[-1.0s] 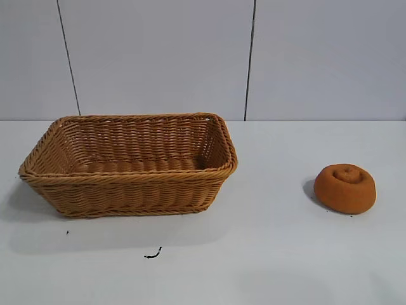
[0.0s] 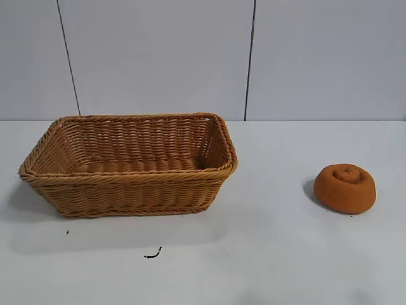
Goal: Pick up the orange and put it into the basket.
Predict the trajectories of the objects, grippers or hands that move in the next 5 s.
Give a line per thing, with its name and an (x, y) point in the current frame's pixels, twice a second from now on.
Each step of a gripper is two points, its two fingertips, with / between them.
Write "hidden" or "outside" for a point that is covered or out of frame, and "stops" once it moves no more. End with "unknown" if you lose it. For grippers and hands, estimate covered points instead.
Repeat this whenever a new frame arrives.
orange plush fruit: (345, 189) (345, 189) (345, 189) (345, 189) (347, 158) (346, 63) (268, 55) (155, 89) (157, 153) (160, 165) (160, 165)
black robot gripper: outside outside (338, 123)/(405, 128) (320, 192)/(382, 198) (340, 167)/(358, 160) (340, 73)/(356, 66) (261, 67)/(277, 60) (151, 103)/(166, 95) (132, 143)/(176, 139) (146, 113)/(206, 111) (238, 79)/(295, 81)

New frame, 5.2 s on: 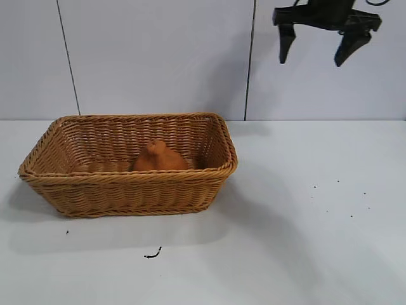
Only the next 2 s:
black robot gripper: (282, 63)/(338, 66) (313, 63)/(371, 69) (315, 64)/(376, 70) outside outside

